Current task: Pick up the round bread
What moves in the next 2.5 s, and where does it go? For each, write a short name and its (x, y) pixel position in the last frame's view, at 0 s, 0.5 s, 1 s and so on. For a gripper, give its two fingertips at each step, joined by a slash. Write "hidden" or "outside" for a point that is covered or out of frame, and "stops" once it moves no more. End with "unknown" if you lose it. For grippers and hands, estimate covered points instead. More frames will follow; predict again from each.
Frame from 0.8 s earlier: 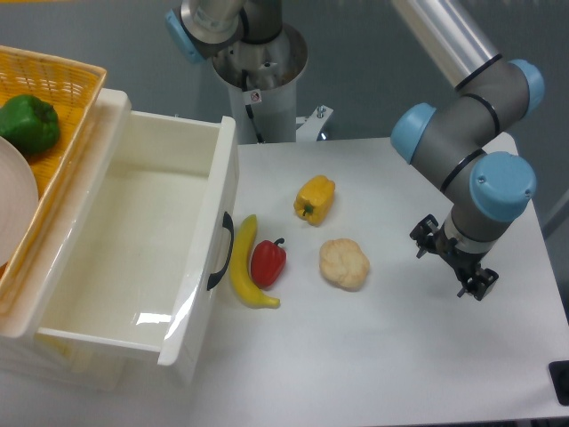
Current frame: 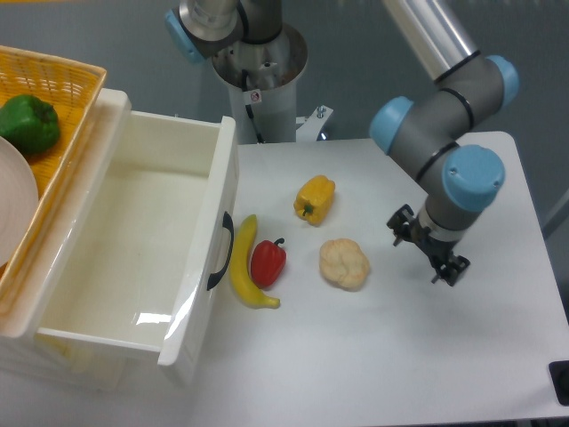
round bread: (344, 263) (344, 263) (344, 263) (344, 263) (345, 264) (357, 272)
gripper: (434, 276)/(399, 242) (395, 261)/(362, 229) (374, 255)/(344, 224) (365, 260)/(334, 230) (364, 261)/(337, 236) (355, 256)/(353, 254)

